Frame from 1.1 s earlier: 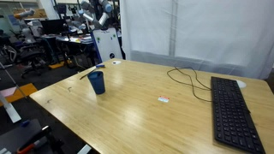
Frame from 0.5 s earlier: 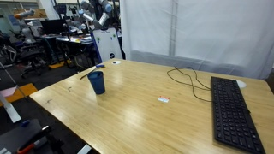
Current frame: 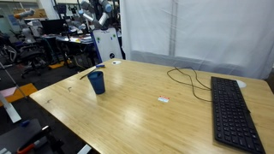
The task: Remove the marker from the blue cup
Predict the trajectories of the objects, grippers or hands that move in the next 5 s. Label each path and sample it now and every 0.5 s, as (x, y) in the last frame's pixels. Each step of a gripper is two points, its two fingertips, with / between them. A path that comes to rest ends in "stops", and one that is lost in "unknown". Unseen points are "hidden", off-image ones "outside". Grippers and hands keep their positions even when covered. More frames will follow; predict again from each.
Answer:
gripper: outside outside (81, 18)/(68, 19) (92, 35)/(77, 35) (93, 55)/(79, 54) (96, 63)/(82, 61) (96, 64)/(82, 62) (97, 67)/(83, 65) (98, 71)/(92, 70) (98, 75)/(94, 74) (101, 76)/(96, 75)

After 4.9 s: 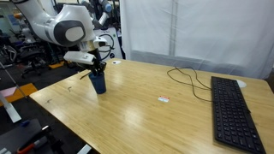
black and white marker: hidden hidden hidden (98, 79) (98, 74) (102, 59) (102, 70) (105, 84) (109, 88) (111, 91) (112, 93)
gripper: (101, 76)/(96, 75) (101, 76)/(96, 75) (101, 76)/(98, 75) (99, 72)/(97, 72) (99, 67)/(97, 66) (103, 51)/(100, 51) (105, 58)/(102, 58) (109, 77)/(107, 76) (114, 80)/(112, 80) (116, 84)/(113, 83) (117, 85)/(113, 84)

